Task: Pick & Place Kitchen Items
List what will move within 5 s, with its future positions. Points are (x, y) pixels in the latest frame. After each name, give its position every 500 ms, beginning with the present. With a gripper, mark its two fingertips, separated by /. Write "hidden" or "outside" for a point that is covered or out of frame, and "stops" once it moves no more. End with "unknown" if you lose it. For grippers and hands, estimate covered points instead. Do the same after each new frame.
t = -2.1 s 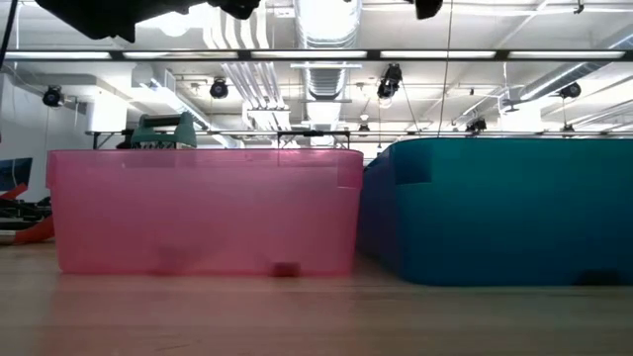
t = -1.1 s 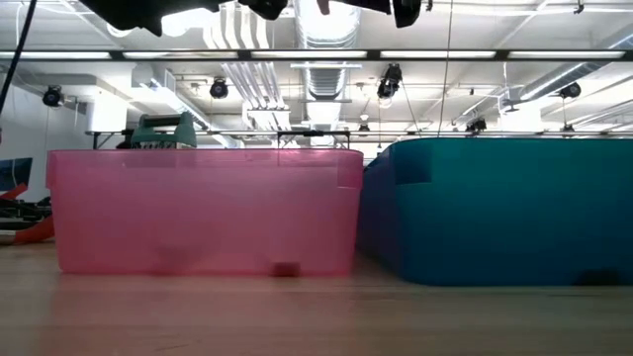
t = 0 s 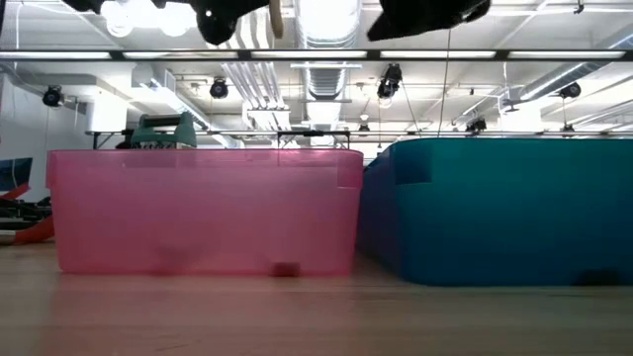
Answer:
pink plastic bin: (205, 212) (205, 212) (205, 212) (205, 212) (190, 211) (172, 212) stops
beige-handled knife: (274, 5) (267, 45) (252, 100) hidden hidden hidden hidden hidden hidden hidden hidden
robot's left gripper: outside (276, 37)/(280, 28) (271, 83)/(277, 72) (226, 165)/(236, 157) (187, 191)/(208, 174) (203, 151)/(226, 117) outside outside outside outside outside
robot's right gripper: (371, 37)/(387, 34) (419, 14)/(426, 12) (455, 15)/(457, 14) (451, 27)/(453, 26) (448, 30)/(449, 29) (447, 30)/(449, 29) (433, 42)/(436, 45) (495, 47)/(493, 51) outside outside outside

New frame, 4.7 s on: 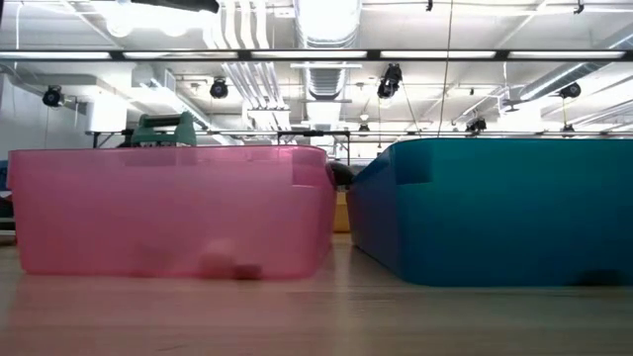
blue spatula with clear handle: hidden hidden hidden hidden hidden hidden (625, 59) (554, 46) (412, 89) (362, 113) hidden
robot's right gripper: outside outside outside outside outside outside outside (617, 76)/(618, 76) (433, 111)/(434, 111) (376, 130)/(377, 130) (358, 167)/(358, 166)

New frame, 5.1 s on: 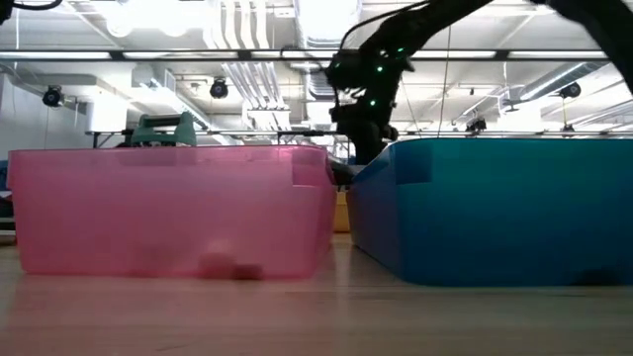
robot's right gripper: (360, 173)/(360, 173) (365, 203)/(366, 203) (368, 217)/(368, 217) (365, 220)/(368, 219) (360, 199)/(367, 198) (358, 141)/(365, 142) (383, 62)/(387, 66) (439, 49)/(440, 50) (582, 66)/(582, 66) outside outside

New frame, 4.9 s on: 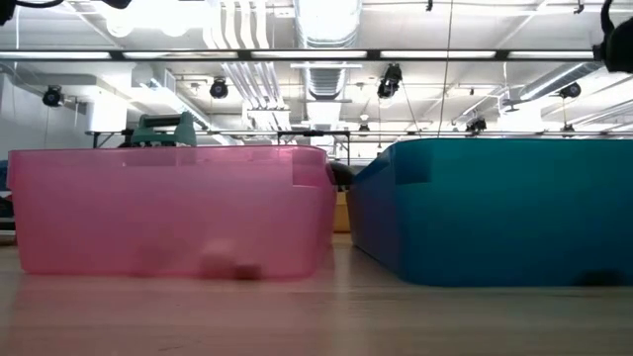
gray-handled knife: hidden hidden hidden hidden hidden hidden (512, 66) (464, 1) (406, 2) (367, 1) (358, 0)
robot's right gripper: outside outside outside outside outside (609, 176)/(610, 177) (523, 75)/(524, 76) outside outside outside outside

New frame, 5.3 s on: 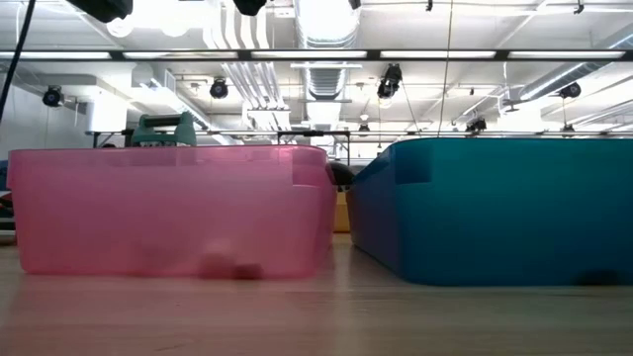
gray-handled knife: (353, 0) (311, 10) (269, 20) (247, 70) (230, 130) hidden hidden hidden hidden hidden hidden
robot's left gripper: outside outside outside (247, 79)/(249, 73) (229, 116)/(232, 110) (221, 184)/(225, 180) (211, 116)/(225, 78) (68, 91)/(79, 67) outside outside outside
robot's right gripper: outside outside outside/(358, 2) (427, 26)/(433, 31) (434, 22)/(436, 24) (434, 26)/(436, 28) (433, 25)/(437, 29) (435, 31)/(438, 35) stops

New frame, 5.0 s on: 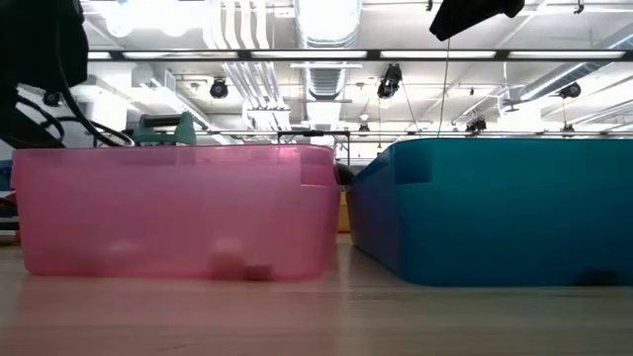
red and steel serving utensil: (10, 234) (10, 234) (10, 234) (54, 148) (119, 71) (220, 2) (298, 2) (360, 2) (364, 2) (368, 2) (372, 2)
robot's left gripper: outside outside outside (13, 152)/(14, 150) (130, 66)/(131, 62) outside outside outside outside outside outside
robot's right gripper: (434, 33)/(440, 38) (435, 38)/(442, 44) (437, 39)/(441, 43) (438, 40)/(440, 42) (440, 42)/(442, 45) (468, 21)/(467, 29) outside outside outside outside outside

